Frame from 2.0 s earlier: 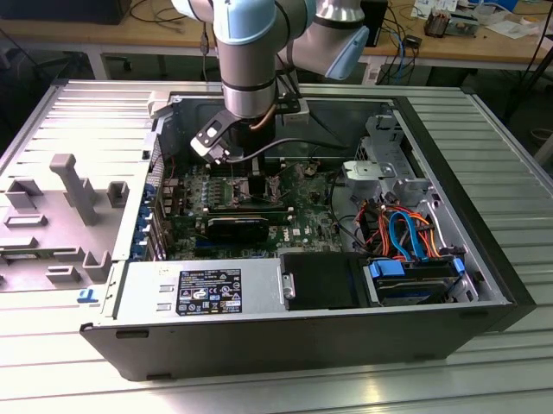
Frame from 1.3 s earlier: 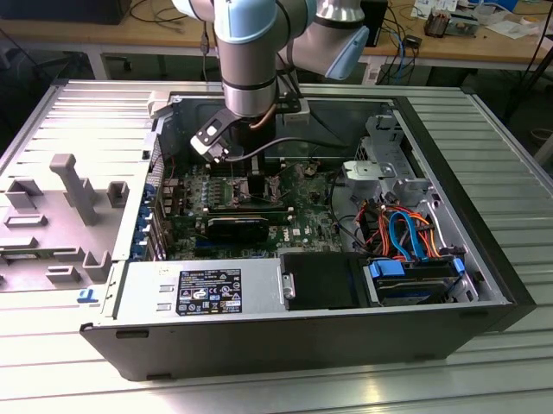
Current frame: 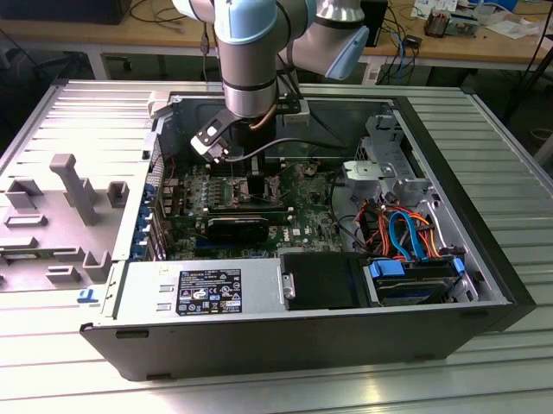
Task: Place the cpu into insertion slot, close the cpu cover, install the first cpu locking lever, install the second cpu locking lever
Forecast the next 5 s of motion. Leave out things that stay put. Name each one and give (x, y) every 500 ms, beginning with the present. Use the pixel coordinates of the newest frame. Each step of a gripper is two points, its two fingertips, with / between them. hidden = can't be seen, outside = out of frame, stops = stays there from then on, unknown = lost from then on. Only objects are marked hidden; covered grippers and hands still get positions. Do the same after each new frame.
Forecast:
gripper: (257, 200)/(256, 183) (257, 200)/(256, 183) (257, 200)/(256, 184) (257, 200)/(256, 184) (257, 201)/(256, 182) (257, 201)/(256, 182) (257, 199)/(256, 180) (257, 196)/(256, 177) (257, 190)/(256, 180) (257, 185)/(257, 184) (257, 184)/(257, 184)

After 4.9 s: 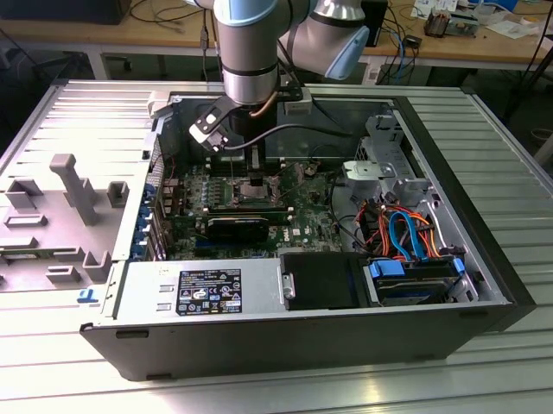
gripper: (257, 184)/(257, 184) (257, 184)/(257, 184) (257, 184)/(257, 184) (256, 178)/(256, 178) (255, 175)/(255, 175) (254, 171)/(254, 171) stops

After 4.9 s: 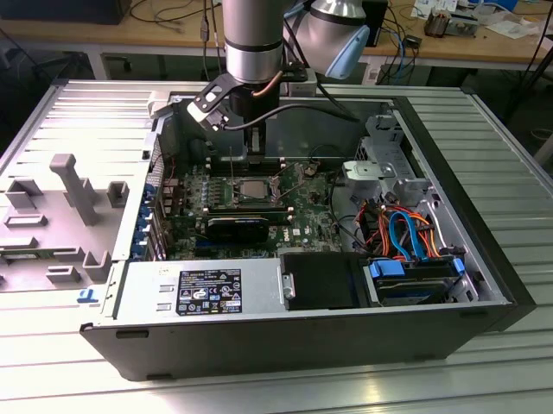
gripper: (255, 170)/(255, 170) (255, 170)/(255, 170) (255, 169)/(255, 169) (255, 169)/(255, 169) (256, 169)/(256, 169) (256, 168)/(256, 168) (257, 168)/(257, 167) (263, 167)/(263, 167) (264, 166)/(264, 166) (269, 165)/(269, 164) (271, 164)/(271, 164)

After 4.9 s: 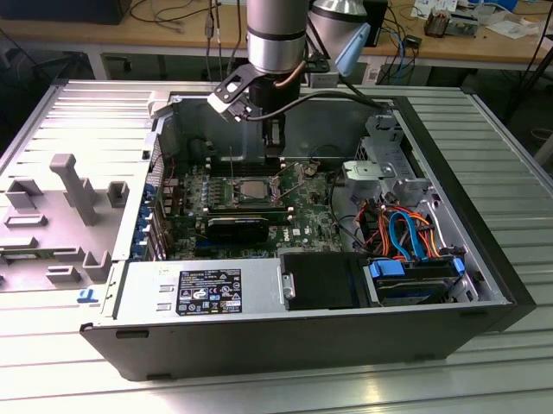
gripper: (271, 164)/(271, 164) (280, 164)/(280, 164) (291, 164)/(291, 164) (294, 164)/(294, 164) (294, 164)/(294, 164) (294, 164)/(294, 164) (297, 164)/(297, 164) (304, 164)/(304, 164) (310, 165)/(310, 165) (312, 167)/(312, 166) (312, 171)/(312, 171)

